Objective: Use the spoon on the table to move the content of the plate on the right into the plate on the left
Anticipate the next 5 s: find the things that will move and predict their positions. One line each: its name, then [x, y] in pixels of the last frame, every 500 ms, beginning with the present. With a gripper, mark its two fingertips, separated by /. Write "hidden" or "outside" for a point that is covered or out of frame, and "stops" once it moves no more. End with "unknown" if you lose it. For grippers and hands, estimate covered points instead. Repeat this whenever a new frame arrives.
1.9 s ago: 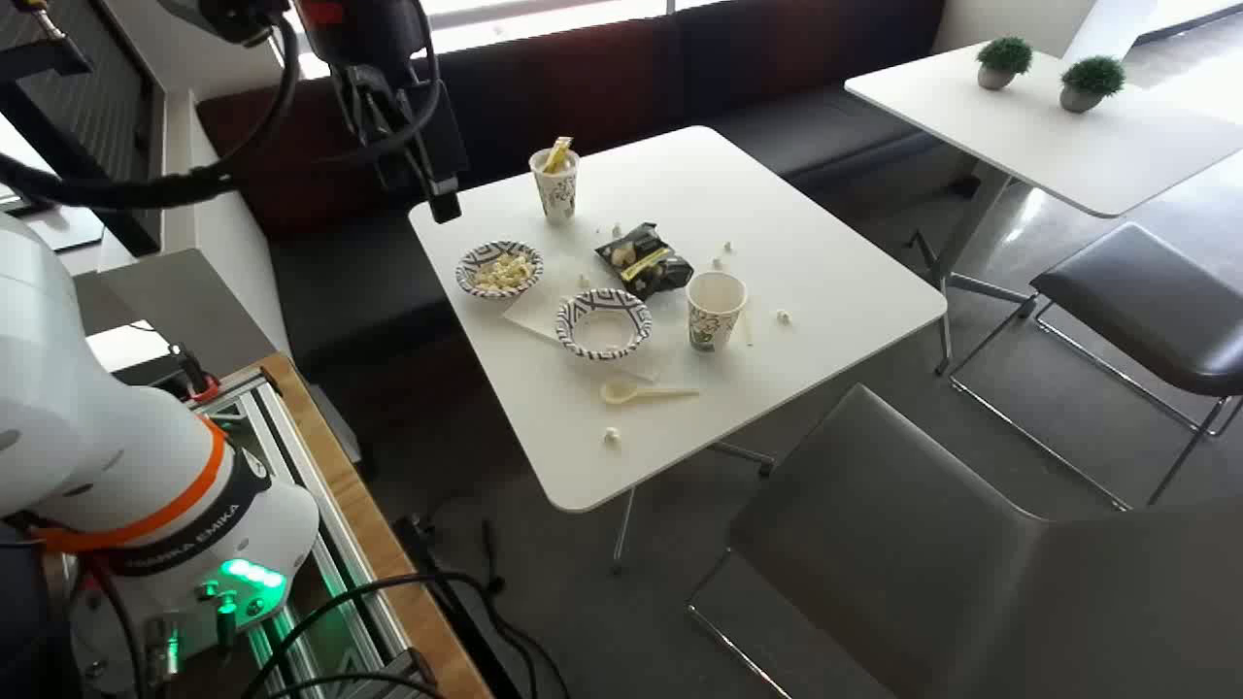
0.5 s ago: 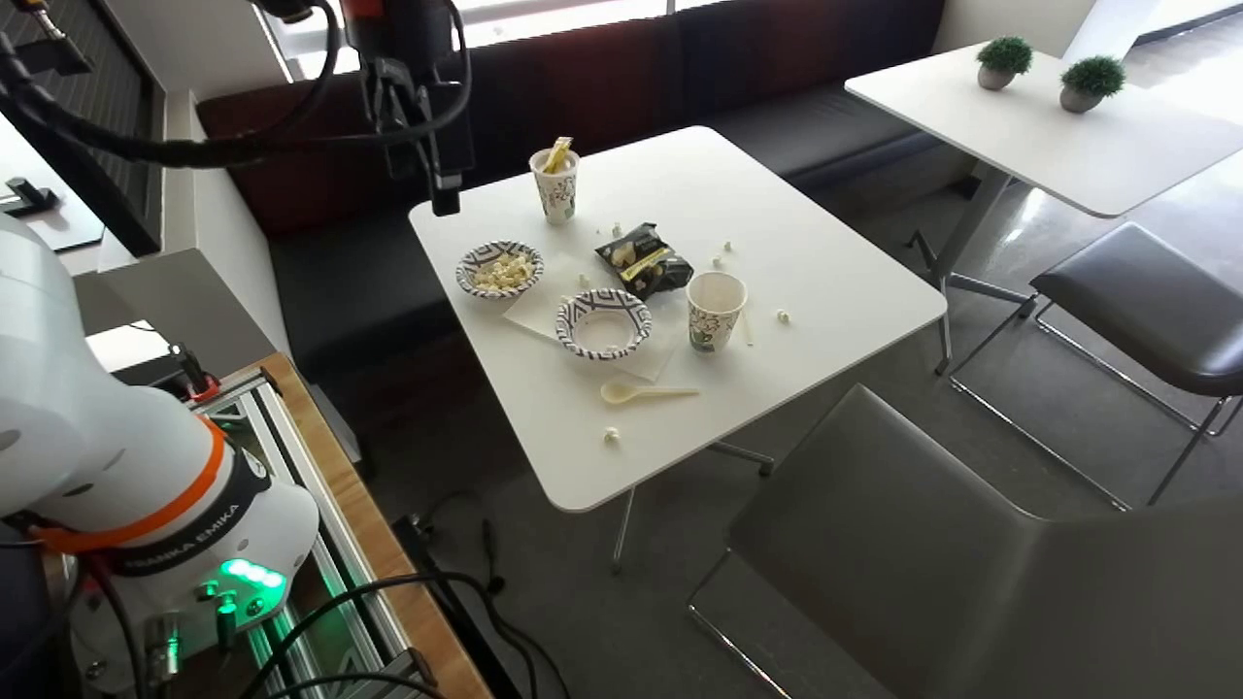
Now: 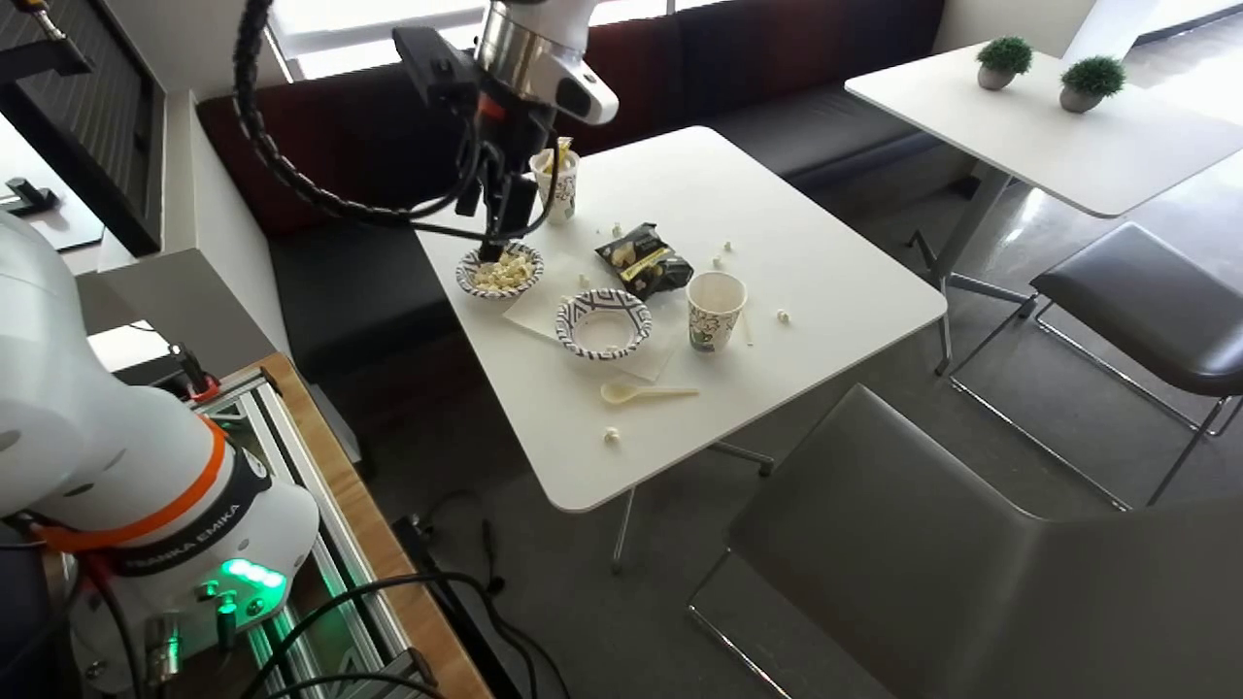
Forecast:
gripper: [490, 262]/[467, 220] [515, 330]/[505, 283] [517, 326]/[507, 279] [581, 331]/[570, 285] [641, 370]/[635, 319] [629, 412]/[629, 361] [622, 415]/[622, 366] [643, 401]/[641, 366] [654, 402]/[653, 377] [652, 410]/[652, 392] [650, 395]/[650, 388]

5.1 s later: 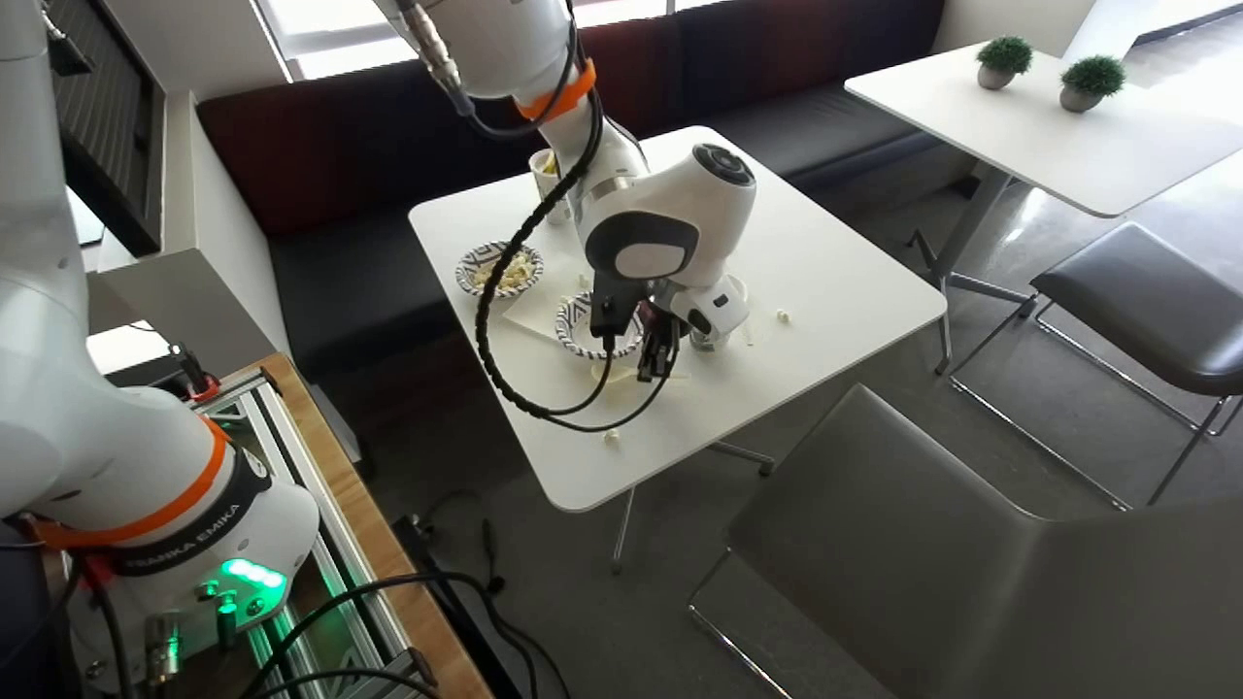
cream plastic spoon: [631, 373] [636, 301] [648, 299] [645, 296] [671, 306] [678, 309] [662, 317] [637, 315] stops
gripper: [644, 380]/[644, 373] [650, 303]/[649, 297] [662, 306]/[662, 299] [657, 298]/[658, 291] [690, 316]/[692, 309] [684, 313]/[687, 306] [670, 321]/[674, 315] [641, 316]/[645, 310] stops

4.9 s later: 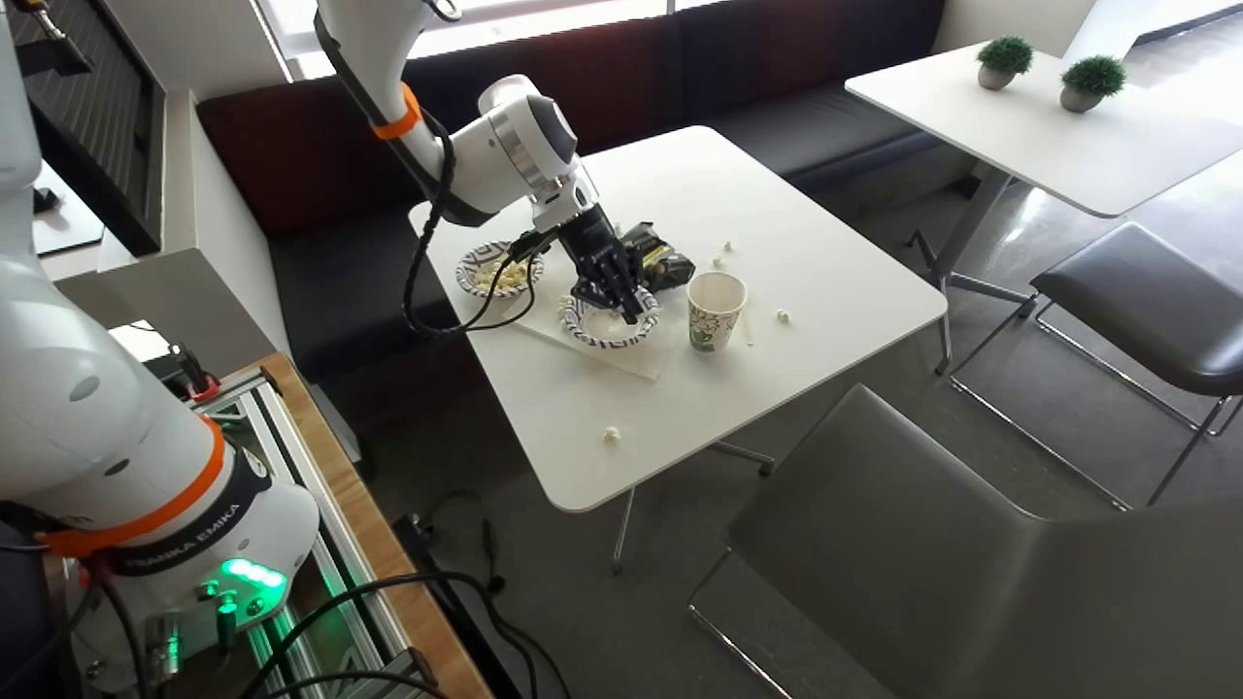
white paper napkin: [590, 326] [590, 326] [588, 324] [585, 321] [577, 315] stops

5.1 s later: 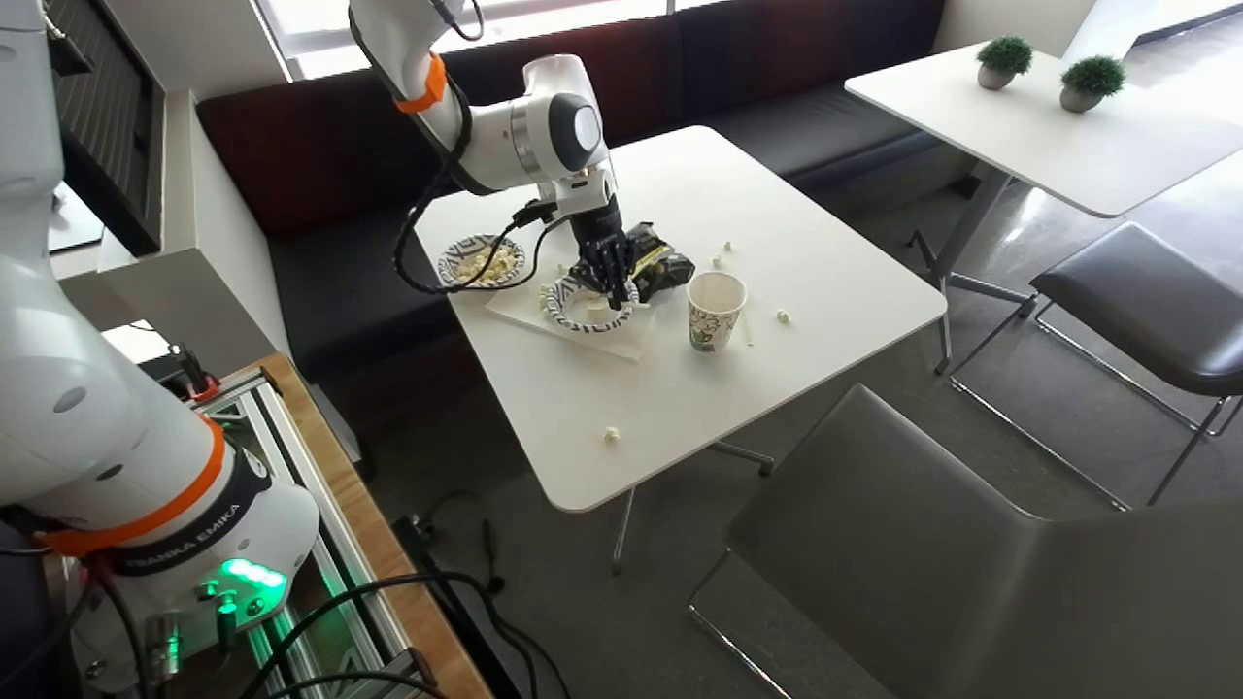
cream plastic spoon: [606, 305] [608, 303] [606, 300] [610, 295] [608, 295] [602, 289] [595, 287] [588, 285] [579, 282] stops
empty patterned paper bowl: [588, 301] [588, 301] [588, 299] [588, 295] [588, 295] [584, 291] [578, 287] [573, 283] stops
gripper: [619, 308]/[624, 304] [621, 306]/[626, 302] [618, 304]/[623, 300] [621, 298]/[626, 293] [619, 297]/[624, 293] [613, 293]/[618, 289] [607, 291]/[612, 287] [599, 290]/[604, 287] [589, 286]/[594, 283] [590, 282]/[595, 278] [599, 278]/[605, 275]

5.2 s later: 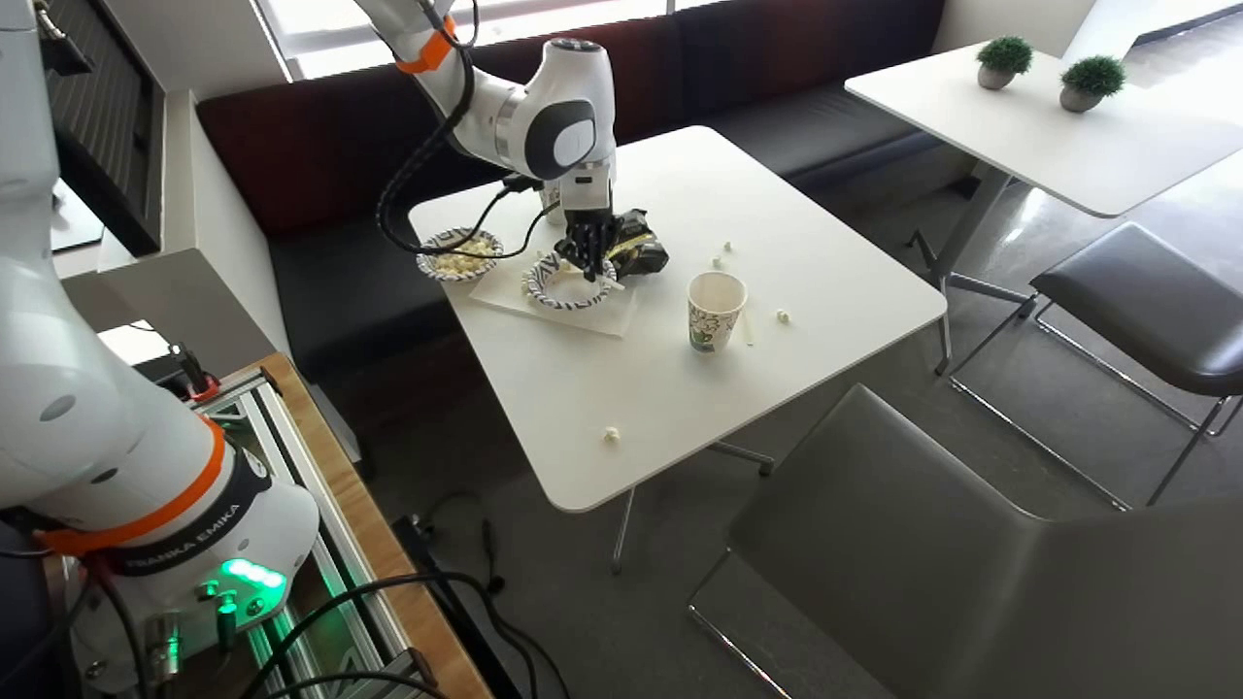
cream plastic spoon: [583, 274] [543, 259] [496, 246] [464, 244] [464, 241] [459, 238] [458, 227] [461, 213] [468, 204] [477, 211] [476, 210]
gripper: [591, 279]/[596, 276] [547, 263]/[552, 259] [499, 254]/[503, 249] [471, 249]/[474, 244] [469, 246]/[472, 242] [467, 240]/[471, 236] [471, 233]/[474, 228] [468, 219]/[470, 213] [477, 210]/[478, 204] stops

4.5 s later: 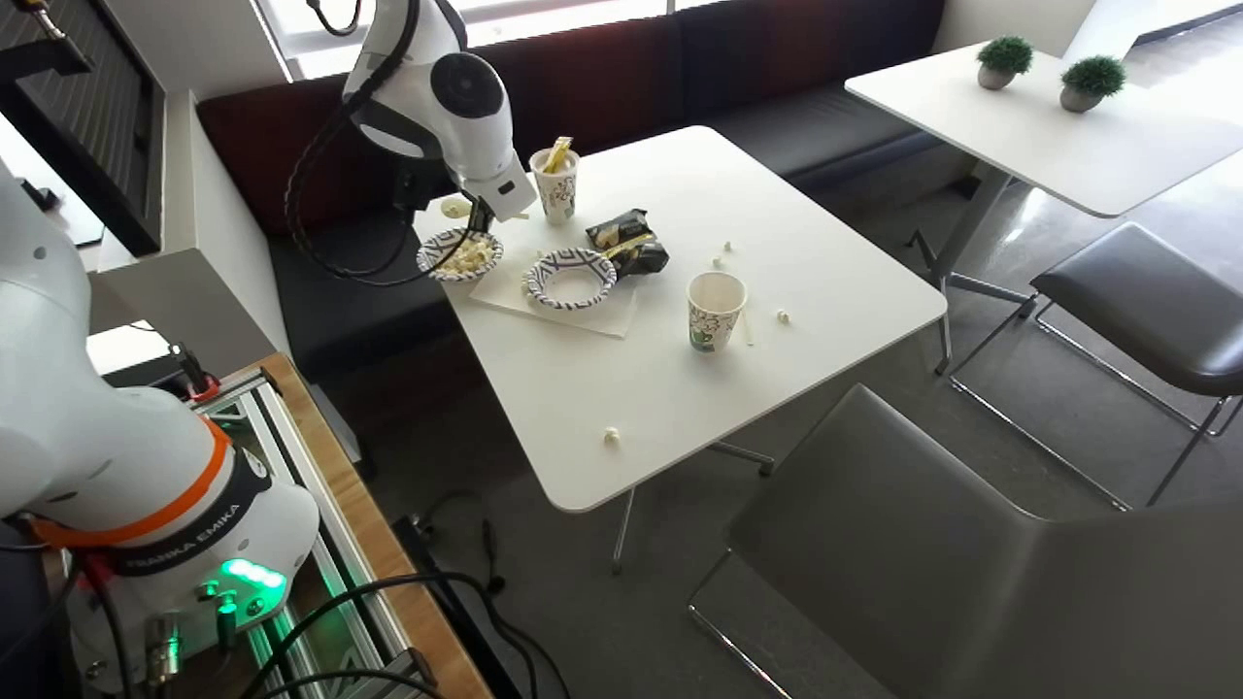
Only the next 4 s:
cream plastic spoon: [478, 212] [476, 210] [489, 214] [511, 256] [536, 322] [533, 354] [552, 359] stops
gripper: [487, 218]/[488, 211] [481, 217]/[481, 210] [493, 223]/[494, 216] [512, 247]/[513, 240] [545, 328]/[549, 321] [539, 361]/[543, 354] [579, 343]/[588, 323] [597, 272]/[602, 236] [563, 186]/[550, 161]

